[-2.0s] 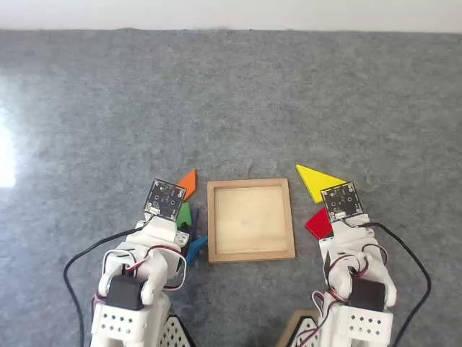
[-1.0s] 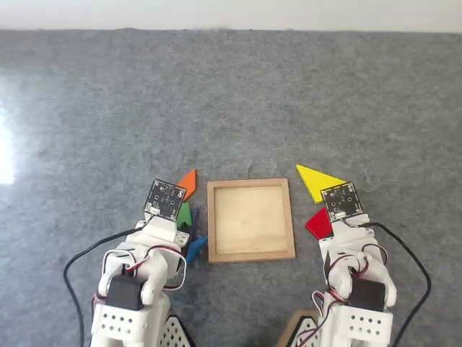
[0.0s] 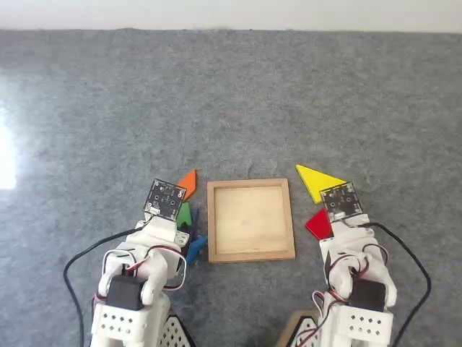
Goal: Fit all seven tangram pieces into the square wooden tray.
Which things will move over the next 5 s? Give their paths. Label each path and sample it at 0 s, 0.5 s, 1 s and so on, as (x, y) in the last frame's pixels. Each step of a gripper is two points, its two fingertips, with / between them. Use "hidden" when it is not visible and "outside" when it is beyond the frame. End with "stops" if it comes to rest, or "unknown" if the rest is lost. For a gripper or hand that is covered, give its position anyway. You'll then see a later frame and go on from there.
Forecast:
red triangle piece: (326, 226) (326, 226) (326, 226) (326, 226) (326, 226) (323, 226) (321, 226) (318, 226) (327, 223) (335, 221) (338, 220)
right gripper: (328, 228)/(336, 226) (325, 228)/(332, 223) (305, 219)/(320, 211) (305, 212)/(329, 207) (310, 215)/(339, 217) (306, 219)/(335, 218) (302, 218)/(330, 219) (299, 216)/(325, 220) (306, 213)/(330, 215) (313, 210)/(335, 209) (318, 212)/(343, 216)

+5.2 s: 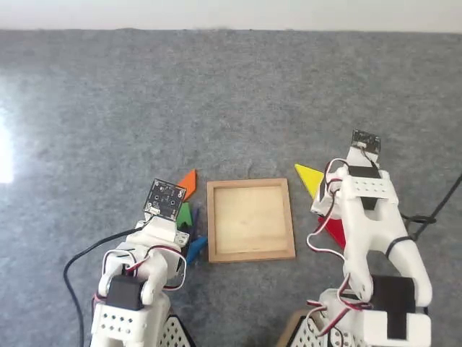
red triangle piece: (338, 220) (338, 220) (335, 215) (337, 215) (340, 216) (338, 214) (332, 217) (327, 220) stops
right gripper: (320, 213)/(346, 220) (315, 213)/(339, 215) (318, 215)/(339, 220) (318, 218)/(339, 221) (321, 216)/(341, 218) (315, 211)/(335, 208) (288, 219)/(305, 207) (295, 219)/(318, 213) (299, 220)/(324, 216) (300, 220)/(326, 218) (302, 220)/(326, 220)

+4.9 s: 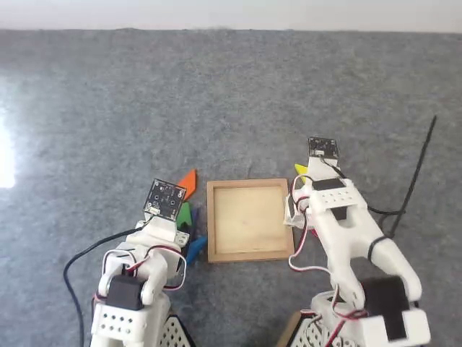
red triangle piece: (326, 220) (329, 220) (332, 216) hidden hidden hidden hidden hidden (246, 203) (246, 200) (246, 199)
right gripper: (300, 220)/(325, 220) (307, 219)/(331, 222) (312, 215)/(334, 218) (312, 209)/(334, 207) (257, 223)/(269, 203) (243, 213)/(245, 189) (244, 213)/(245, 189) (246, 213)/(246, 189) (251, 216)/(251, 189) (254, 215)/(255, 186) (273, 209)/(283, 186)

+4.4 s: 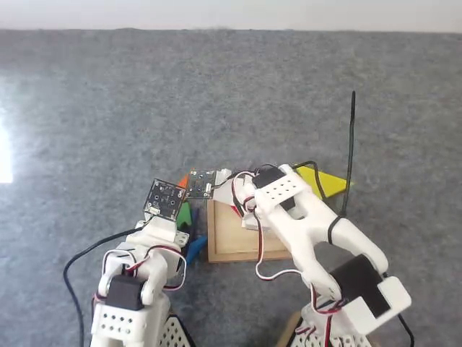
right gripper: (250, 217)/(250, 187) (269, 210)/(278, 186) (288, 203)/(306, 185) (305, 199)/(323, 176) (316, 202)/(326, 172) (318, 202)/(326, 172) (318, 202)/(326, 173) (315, 203)/(326, 173) (318, 204)/(329, 176) (318, 200)/(327, 173) (318, 197)/(325, 171)

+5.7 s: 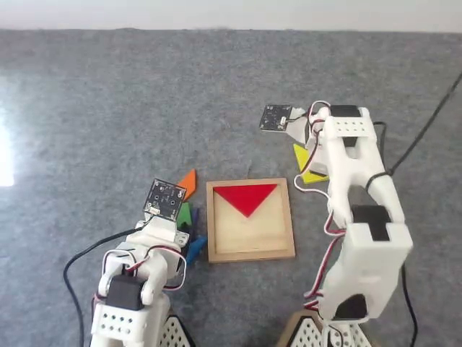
yellow triangle piece: (315, 167) (314, 167) hidden hidden hidden (323, 177) (323, 182) (323, 188) (323, 192) stops
right gripper: (315, 175)/(320, 153) (308, 180)/(315, 155) (300, 187)/(312, 163) (302, 192)/(313, 167) (307, 191)/(320, 166) (313, 191)/(326, 165) (317, 199)/(327, 170) (321, 209)/(326, 177) (324, 217)/(325, 182) stops

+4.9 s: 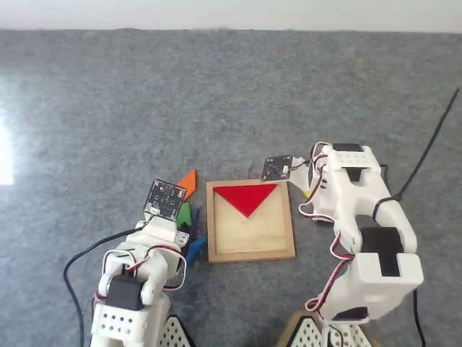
yellow triangle piece: (323, 192) (322, 188) (319, 177) (281, 198) (252, 215) (236, 223) (229, 226) (228, 229) stops
right gripper: (322, 220)/(323, 181) (323, 215)/(323, 179) (323, 201)/(320, 169) (289, 216)/(278, 188) (264, 227)/(244, 205) (253, 229)/(226, 217) (248, 228)/(215, 219) (258, 218)/(231, 201) (270, 220)/(269, 195) (253, 246)/(263, 228) (235, 247)/(244, 233)

